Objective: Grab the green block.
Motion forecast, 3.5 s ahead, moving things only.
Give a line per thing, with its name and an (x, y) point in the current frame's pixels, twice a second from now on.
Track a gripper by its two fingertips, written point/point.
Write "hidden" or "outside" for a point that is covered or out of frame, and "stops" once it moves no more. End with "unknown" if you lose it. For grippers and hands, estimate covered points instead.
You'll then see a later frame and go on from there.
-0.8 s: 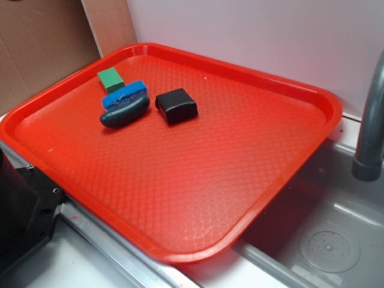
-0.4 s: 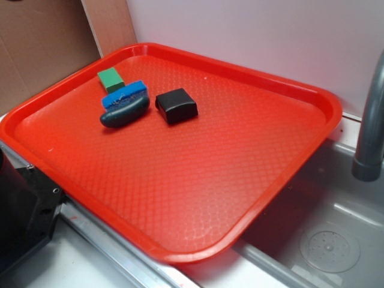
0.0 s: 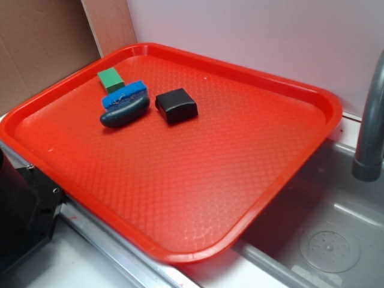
green block: (111, 80) (111, 80) (111, 80) (111, 80) (112, 79) (106, 69) (94, 55) (85, 43)
robot's right gripper: outside (26, 12)/(79, 2) (41, 49)/(86, 30) (70, 68)/(106, 51) (84, 80)/(117, 66) (93, 81)/(115, 71) (88, 64)/(113, 56) (81, 30)/(113, 28)

